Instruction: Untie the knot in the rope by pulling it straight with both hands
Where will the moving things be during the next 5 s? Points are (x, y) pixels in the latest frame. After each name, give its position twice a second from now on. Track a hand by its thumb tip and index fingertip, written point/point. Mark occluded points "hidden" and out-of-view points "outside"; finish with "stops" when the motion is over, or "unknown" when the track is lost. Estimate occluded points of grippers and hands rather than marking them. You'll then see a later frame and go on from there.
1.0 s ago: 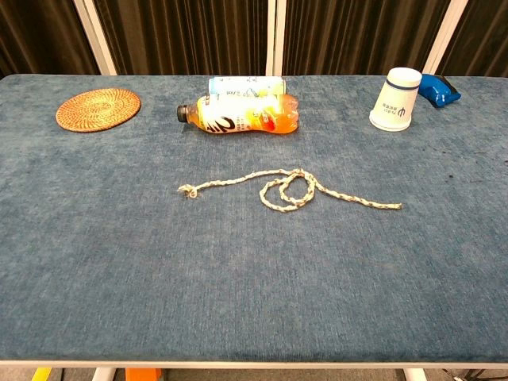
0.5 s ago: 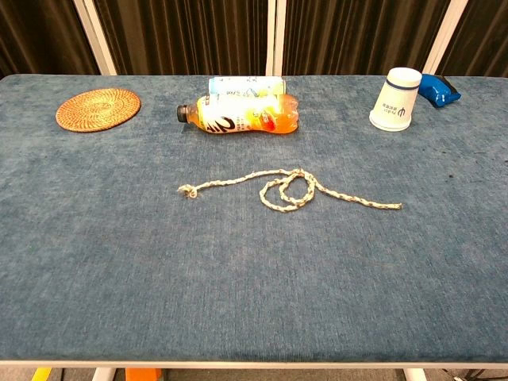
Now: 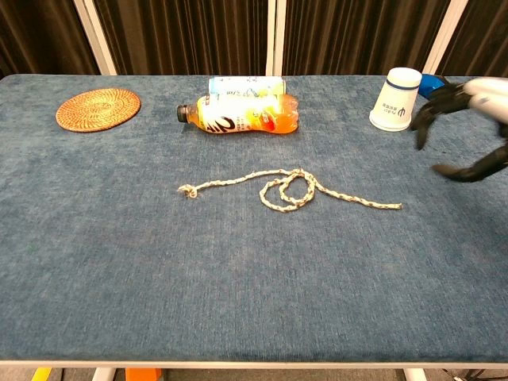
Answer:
braided beige rope: (291, 188) (291, 188) (291, 188) (291, 187) (294, 183) (298, 179) stops
left robot hand: outside outside outside outside outside (156, 145)/(182, 120) (201, 164)/(215, 155) (214, 183)/(222, 177) (218, 187)/(224, 181) (221, 191)/(225, 182) (221, 191)/(224, 183)
right robot hand: (433, 167)/(419, 148) (382, 204)/(371, 187) (368, 207)/(362, 195) (375, 204)/(370, 197) (391, 164)/(385, 159) (398, 137)/(394, 131) (399, 140)/(394, 135) (398, 144)/(394, 138) (398, 145)/(393, 140) (400, 147)/(395, 142) (401, 148)/(397, 143)

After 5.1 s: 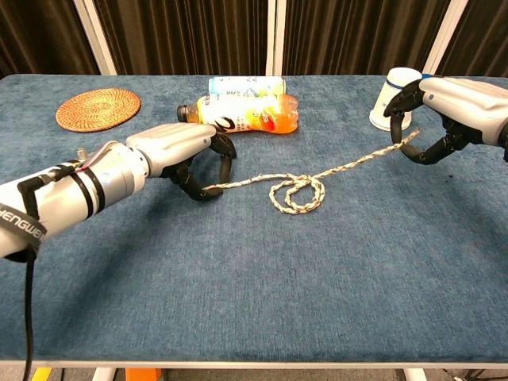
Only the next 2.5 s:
braided beige rope: (299, 182) (301, 182) (281, 176) (268, 166) (266, 183) (267, 185)
left robot hand: (221, 191)/(224, 183) (212, 184)/(216, 177) (111, 145)/(116, 137) (56, 152)/(60, 145) (46, 171)/(50, 165) (46, 181)/(51, 175)
right robot hand: (402, 148)/(397, 143) (410, 146)/(405, 140) (467, 126)/(462, 119) (506, 138)/(502, 132) (506, 163)/(505, 156) (500, 172)/(495, 166)

